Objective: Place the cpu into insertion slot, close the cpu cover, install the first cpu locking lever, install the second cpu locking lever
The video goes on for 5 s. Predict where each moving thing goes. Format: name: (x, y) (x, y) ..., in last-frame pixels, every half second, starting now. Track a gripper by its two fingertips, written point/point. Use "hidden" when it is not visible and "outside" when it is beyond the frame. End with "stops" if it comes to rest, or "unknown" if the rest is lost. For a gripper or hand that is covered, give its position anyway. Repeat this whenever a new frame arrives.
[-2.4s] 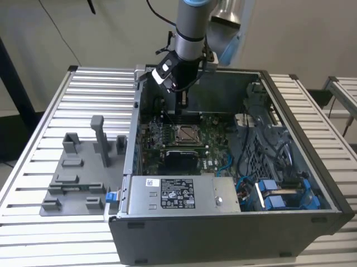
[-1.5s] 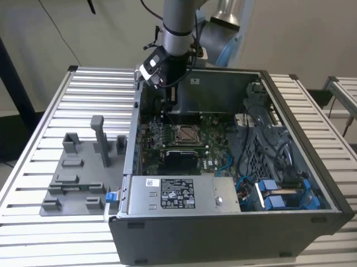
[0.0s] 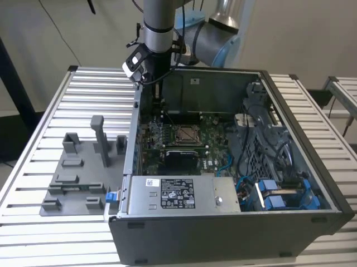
metal cpu locking lever: (170, 119) (170, 119) (170, 119) (170, 119) (171, 119) (172, 119) (174, 119) (175, 119) (177, 119) stops
black robot gripper: (156, 113)/(157, 110) (157, 114)/(158, 111) (159, 115)/(160, 112) (161, 115)/(162, 112) (163, 115)/(164, 111) (165, 114)/(166, 111) (167, 114)/(169, 111) (170, 114)/(172, 110) (173, 113)/(174, 110) (175, 113)/(177, 110) (176, 113)/(177, 110)

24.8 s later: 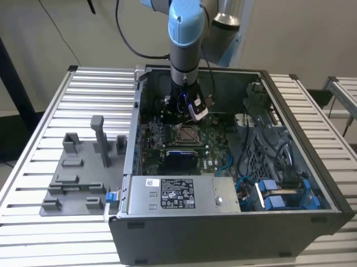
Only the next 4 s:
black robot gripper: (184, 119)/(187, 120) (185, 119)/(188, 120) (187, 120)/(189, 121) (188, 121)/(191, 122) (190, 122)/(193, 123) (190, 122)/(193, 123) stops

